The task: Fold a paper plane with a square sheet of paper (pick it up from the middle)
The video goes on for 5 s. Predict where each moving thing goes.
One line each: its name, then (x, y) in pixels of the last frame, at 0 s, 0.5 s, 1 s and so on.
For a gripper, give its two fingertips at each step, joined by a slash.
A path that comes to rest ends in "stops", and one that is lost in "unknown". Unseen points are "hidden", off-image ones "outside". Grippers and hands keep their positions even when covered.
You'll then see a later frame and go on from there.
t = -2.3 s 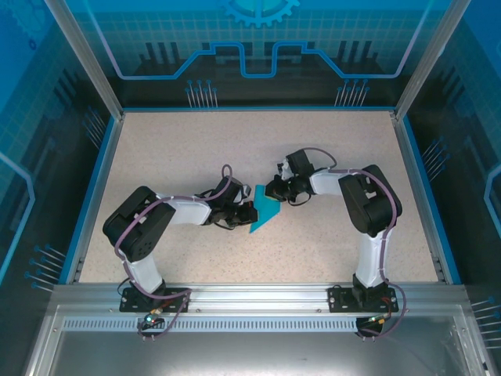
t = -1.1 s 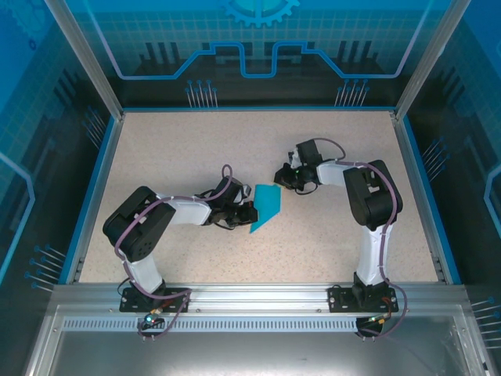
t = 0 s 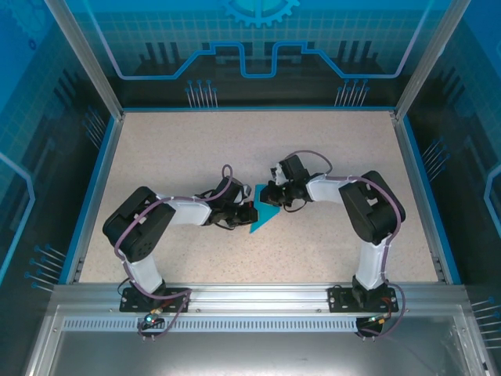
robot's left gripper: (256, 220)/(257, 220) (254, 224)/(255, 223) (260, 216)/(263, 215) (257, 225)/(260, 224) (254, 230)/(257, 229) (249, 238)/(251, 238) (255, 222)/(258, 221) stops
robot's right gripper: (260, 200)/(261, 201) (262, 203)/(263, 203) (262, 203)/(263, 203) (262, 203)/(263, 203) (262, 203)/(263, 203) (262, 203)/(263, 203) (262, 203)/(263, 203) (261, 202)/(263, 203) (257, 209)/(258, 209) (264, 202)/(265, 202) (269, 191)/(270, 192)

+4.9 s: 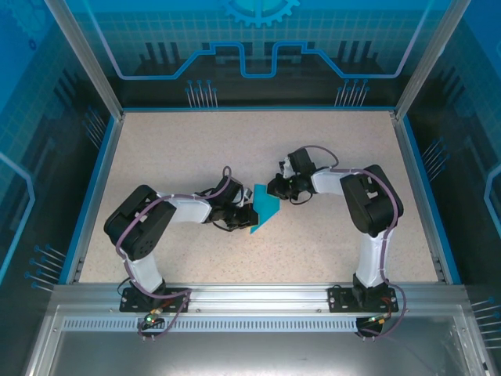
robot's left gripper: (256, 224)/(257, 224) (256, 224)/(257, 224) (256, 224)/(257, 224) (255, 224)/(258, 223) (255, 209)/(259, 208) (253, 211)/(257, 211) stops
robot's right gripper: (268, 192)/(269, 193) (271, 188)/(273, 188) (276, 179)/(277, 181) (281, 174)/(285, 176) (277, 202)/(285, 206) (274, 204)/(281, 208) (273, 206)/(280, 210) (269, 203)/(276, 208) (265, 201)/(272, 205) (264, 202)/(269, 205) (263, 203)/(265, 204)

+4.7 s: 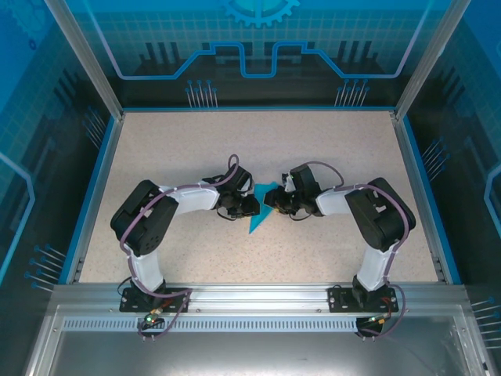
blue folded paper: (263, 203) (262, 202) (279, 191) (291, 194) (265, 207) (257, 210) stops
robot's left gripper: (253, 214)/(257, 213) (252, 213)/(256, 212) (236, 205)/(242, 204) (215, 205)/(222, 203) (191, 207)/(200, 203) (192, 211)/(202, 206) (212, 212)/(222, 209) (219, 213)/(228, 210) (221, 213)/(230, 210) (221, 207)/(231, 204) (221, 208)/(230, 206)
robot's right gripper: (264, 202)/(268, 205) (263, 203)/(264, 204) (278, 192)/(280, 192) (294, 193)/(296, 192) (263, 212)/(268, 210) (242, 210)/(259, 207) (259, 203)/(268, 205) (266, 205)/(269, 206) (268, 195)/(282, 200) (282, 193)/(305, 195) (268, 213)/(279, 213)

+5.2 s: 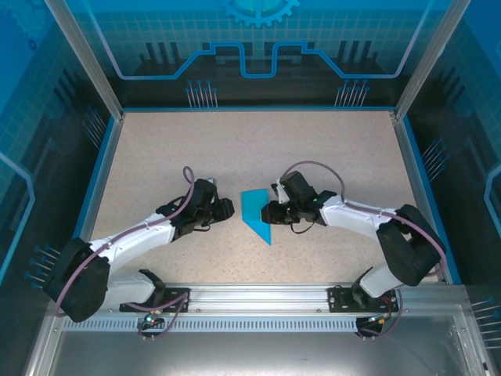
robot's left gripper: (221, 210)/(230, 207) (222, 215)/(232, 212) (229, 215)/(239, 212) (238, 218)/(248, 214) (245, 219)/(253, 215) (253, 215)/(254, 214) stops
robot's right gripper: (263, 217)/(269, 218) (261, 222)/(264, 222) (266, 222)/(268, 222) (267, 221)/(269, 222) (267, 221)/(269, 222) (266, 220)/(269, 222) (266, 215)/(274, 215) (262, 230)/(273, 223) stops

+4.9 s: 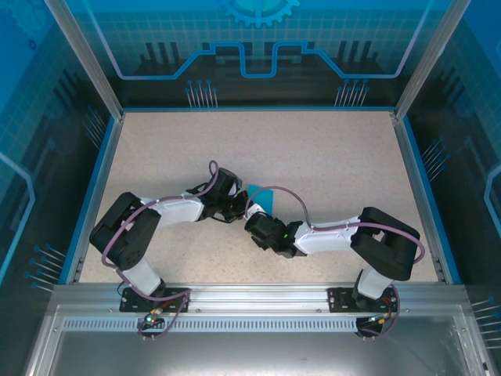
robot's left gripper: (254, 211)/(254, 211) (251, 213)/(255, 210) (238, 204)/(248, 198) (238, 209)/(251, 202) (246, 209)/(259, 200) (248, 212)/(257, 207) (252, 212)/(253, 212) (253, 211)/(253, 211) (253, 210)/(254, 210) (249, 213)/(257, 208) (236, 206)/(253, 195)

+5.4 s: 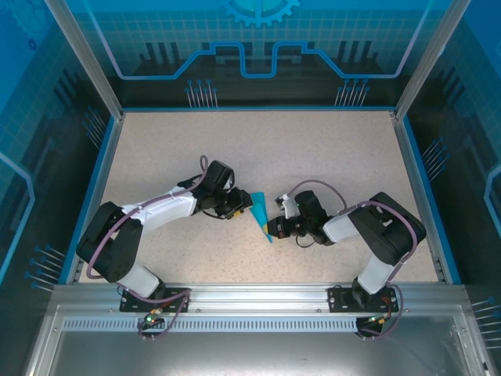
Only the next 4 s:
robot's left gripper: (242, 211)/(251, 206) (255, 209)/(262, 205) (261, 211)/(267, 207) (265, 207)/(271, 203) (264, 213)/(270, 209) stops

